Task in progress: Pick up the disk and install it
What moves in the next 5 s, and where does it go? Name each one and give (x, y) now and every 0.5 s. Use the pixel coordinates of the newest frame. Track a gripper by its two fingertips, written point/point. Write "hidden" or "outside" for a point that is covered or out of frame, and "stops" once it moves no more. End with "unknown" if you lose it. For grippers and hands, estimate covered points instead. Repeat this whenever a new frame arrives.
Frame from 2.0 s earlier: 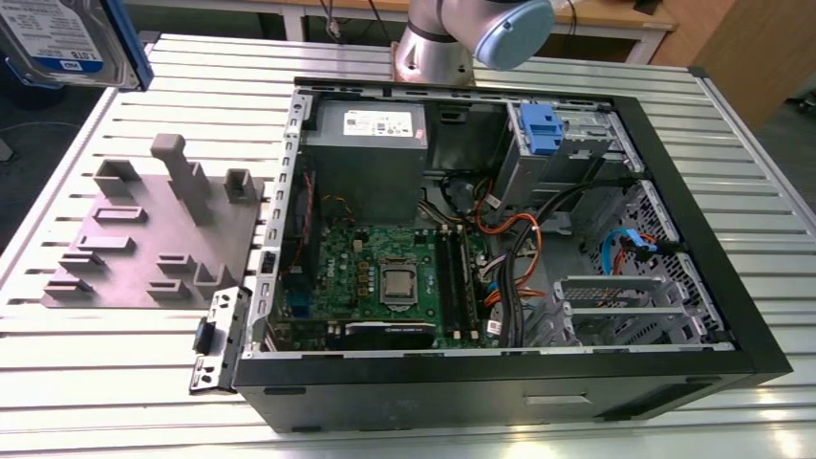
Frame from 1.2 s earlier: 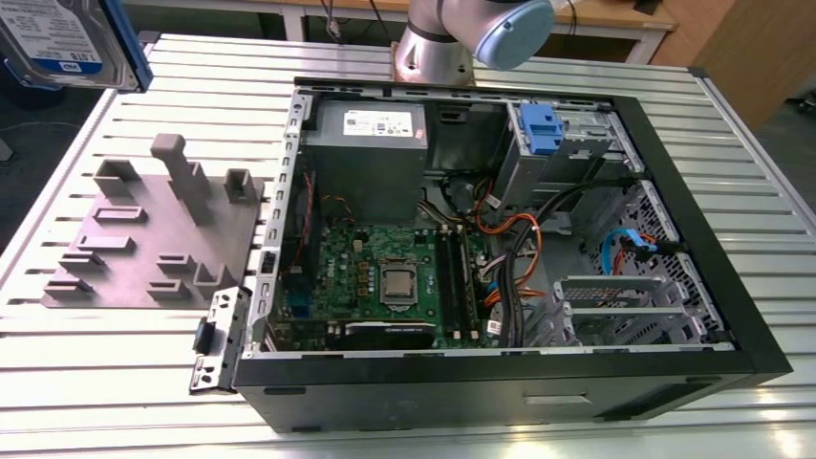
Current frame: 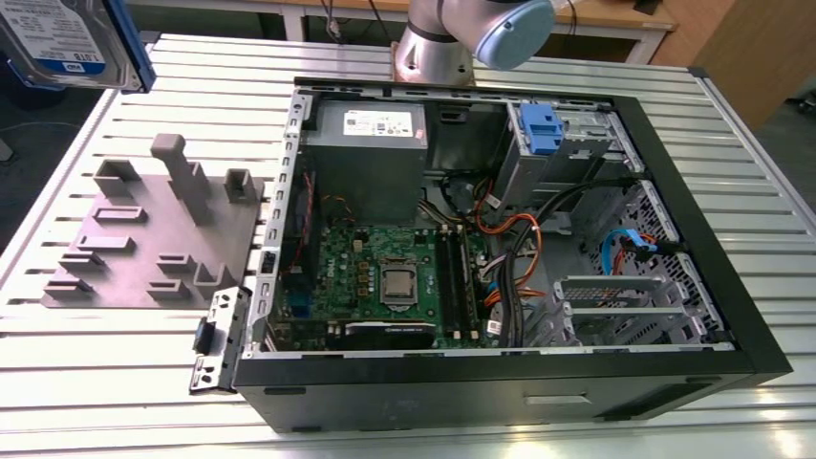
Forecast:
hard drive in blue caddy: (69, 32) (70, 32) (71, 32) (73, 32) (74, 32) (76, 33) (77, 33) (79, 33) (82, 33) stops

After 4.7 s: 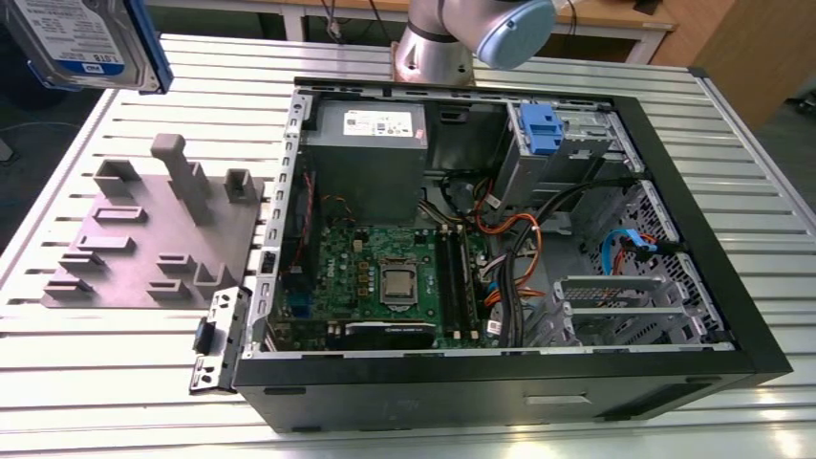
hard drive in blue caddy: (85, 33) (86, 35) (87, 36) (88, 37) (89, 39) (91, 40) (95, 41) (97, 41) stops

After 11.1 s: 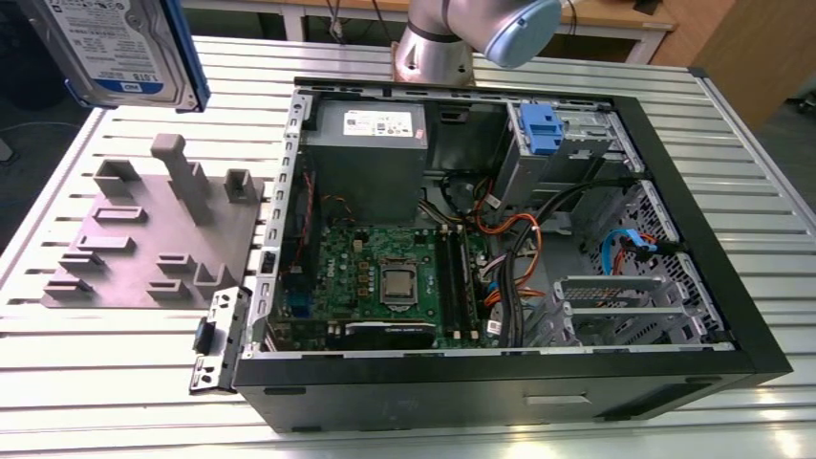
hard drive in blue caddy: (121, 43) (125, 43) (127, 43) (127, 43) (127, 44) (127, 46) (130, 47) (134, 48) (137, 50) (140, 51) (144, 52)
gripper: outside outside outside outside outside outside outside outside outside outside outside/(57, 1)

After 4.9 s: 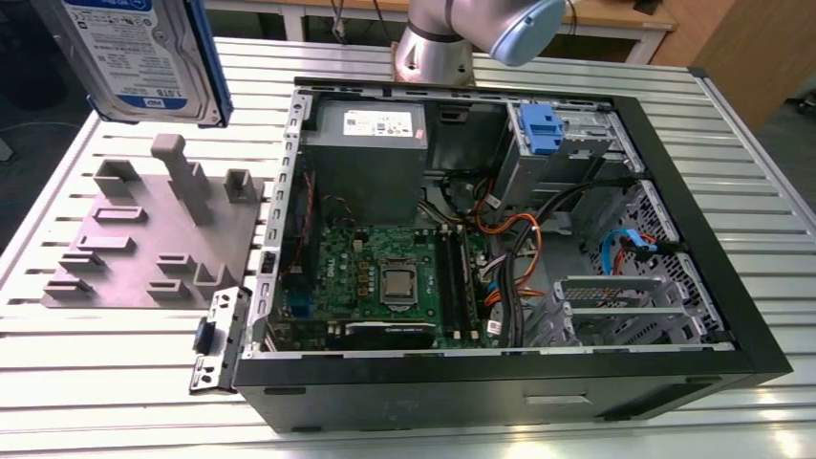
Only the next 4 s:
hard drive in blue caddy: (143, 52) (147, 52) (151, 52) (154, 52) (158, 52) (162, 52) (166, 52) stops
gripper: outside/(56, 1) outside/(65, 2) outside/(72, 2) outside/(73, 2) outside/(75, 2) outside/(80, 3) outside/(85, 3) outside/(90, 3) outside/(94, 3)

